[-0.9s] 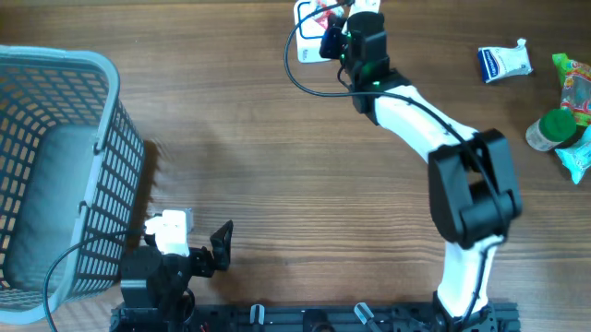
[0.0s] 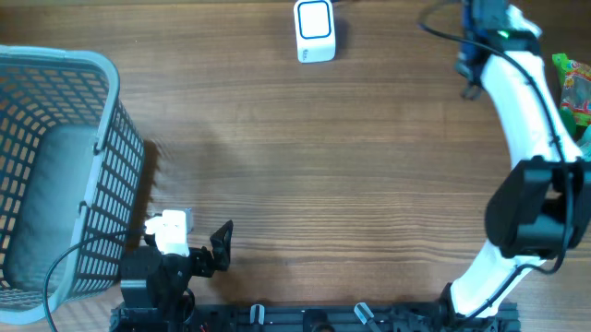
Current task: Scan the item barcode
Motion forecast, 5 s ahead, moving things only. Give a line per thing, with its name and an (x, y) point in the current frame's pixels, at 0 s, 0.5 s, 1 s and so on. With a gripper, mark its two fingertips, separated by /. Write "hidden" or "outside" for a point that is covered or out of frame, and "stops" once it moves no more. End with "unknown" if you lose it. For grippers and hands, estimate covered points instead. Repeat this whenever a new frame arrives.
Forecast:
robot's left gripper: (185, 220)/(229, 224) (185, 220)/(229, 224) (185, 220)/(229, 224) (185, 220)/(229, 224) (185, 220)/(229, 224) (185, 220)/(229, 224) (185, 220)/(229, 224) (185, 220)/(229, 224) (178, 192)/(224, 200) (163, 175)/(211, 178) (163, 175)/(211, 178)
robot's right gripper: (491, 72)/(493, 73) (527, 40)/(570, 76) (572, 113)/outside (550, 168)/outside (475, 155)/(506, 166) (450, 161)/(492, 171) (443, 165)/(492, 171) stops

